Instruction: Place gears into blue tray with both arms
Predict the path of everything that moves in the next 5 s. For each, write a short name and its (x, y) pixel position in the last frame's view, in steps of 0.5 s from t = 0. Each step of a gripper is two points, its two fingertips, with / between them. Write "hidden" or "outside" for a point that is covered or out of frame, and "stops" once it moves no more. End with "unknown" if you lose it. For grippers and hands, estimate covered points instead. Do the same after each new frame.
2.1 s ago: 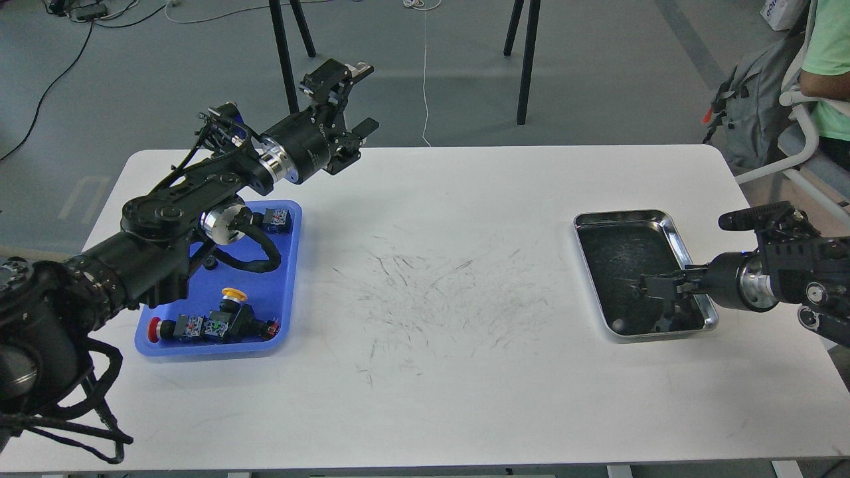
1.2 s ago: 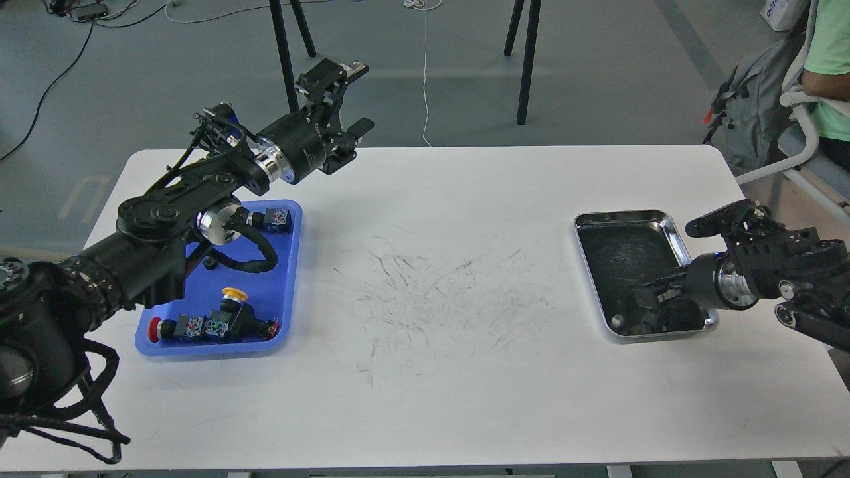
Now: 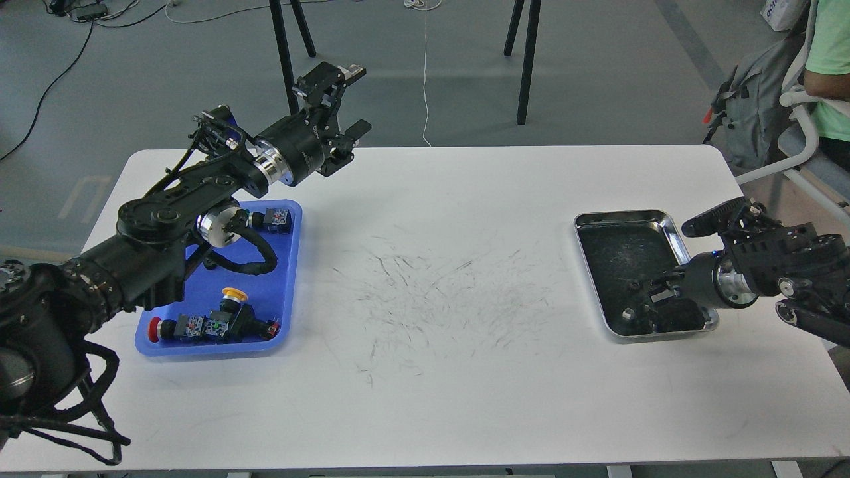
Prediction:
small black gear: (628, 315) (620, 315) (608, 317) (612, 318) (618, 316) (618, 311) (599, 244) (503, 210) (390, 241) (368, 288) (362, 325)
robot's left gripper: (358, 71)/(363, 121) (357, 71)/(362, 122) (357, 71)/(362, 121) (356, 72)/(361, 122) (356, 73)/(361, 123) (356, 73)/(361, 123) (354, 72)/(358, 121) (340, 66)/(345, 116) (332, 65)/(338, 115) (320, 64)/(327, 114) (323, 66)/(329, 116)
robot's right gripper: (642, 286)/(645, 284) (636, 281)/(669, 265) (620, 291)/(651, 275) (622, 296)/(648, 282) (631, 294)/(639, 290) (629, 289)/(634, 287) (610, 236)/(614, 234) (505, 195)/(507, 194) (391, 239)/(393, 238) (361, 311)/(362, 309) (363, 325)/(364, 323)

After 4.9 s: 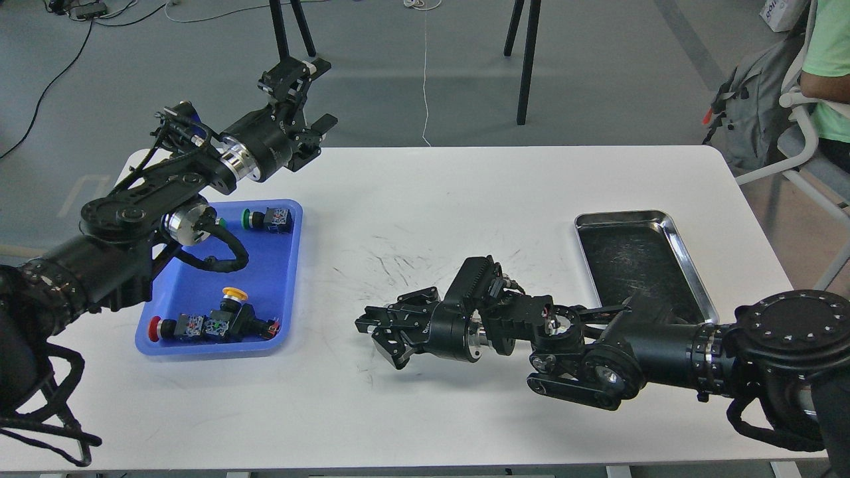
robot's left gripper: (322, 65)/(329, 115) (320, 65)/(326, 115) (321, 66)/(327, 116) (324, 68)/(329, 118) (332, 70)/(336, 119) (359, 93)/(356, 139) (407, 139)/(391, 175) (412, 238)/(382, 241) (364, 309)/(335, 282) (341, 323)/(320, 282) (334, 335)/(312, 292)
robot's right gripper: (362, 325)/(363, 323) (366, 339)/(372, 329) (360, 350)/(384, 314) (368, 252)/(402, 230) (460, 137)/(492, 149) (606, 84)/(613, 128) (695, 105)/(670, 155) (718, 130)/(683, 177) (706, 141)/(672, 187) (700, 148)/(668, 194) (694, 153)/(664, 198)

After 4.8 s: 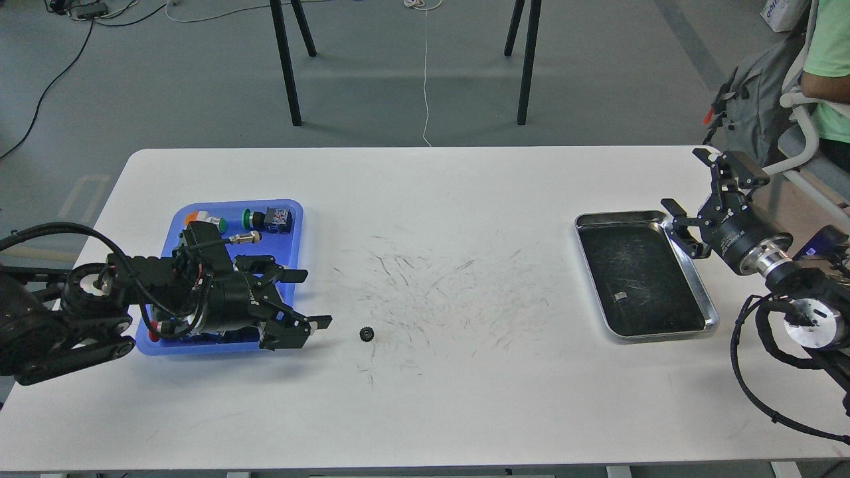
small black gear: (367, 333) (367, 333) (367, 333) (367, 333) (367, 333) (367, 333) (368, 333) (371, 335) (373, 311) (337, 253) (276, 247)
robot's left gripper: (328, 322)/(306, 279) (337, 345)/(319, 299) (381, 353)/(368, 307) (380, 351)/(369, 316) (377, 353)/(369, 325) (373, 346)/(367, 324) (371, 343)/(366, 326) (377, 348)/(374, 337) (374, 333)/(372, 325) (352, 258)/(349, 250) (273, 243)/(268, 236)
robot's right gripper: (696, 152)/(665, 197) (689, 155)/(660, 201) (686, 157)/(659, 202) (677, 164)/(652, 209) (675, 166)/(651, 211) (673, 166)/(650, 211) (672, 168)/(650, 213) (673, 170)/(652, 215) (670, 176)/(650, 220) (663, 175)/(643, 220) (672, 148)/(647, 193)

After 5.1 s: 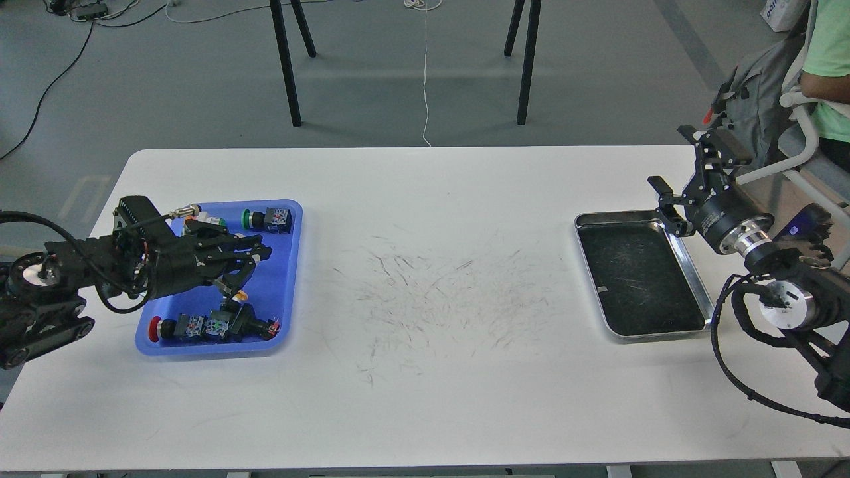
small black gear: (262, 250) (262, 263) (256, 270) (252, 266) (251, 275) stops
robot's left gripper: (268, 249)/(262, 242) (266, 263)/(260, 255) (262, 272)/(255, 264) (258, 269)/(249, 258) (264, 271)/(249, 255) (266, 204)/(239, 192) (250, 93)/(235, 122) (260, 63)/(264, 111) (241, 11)/(269, 69) (270, 38)/(299, 94) unknown
robot's right gripper: (678, 134)/(650, 180) (679, 108)/(646, 155) (678, 111)/(646, 158) (671, 115)/(641, 162) (672, 118)/(642, 165) (673, 115)/(643, 162) (674, 110)/(644, 158) (666, 104)/(635, 153) (666, 82)/(632, 133) (661, 97)/(618, 145) unknown

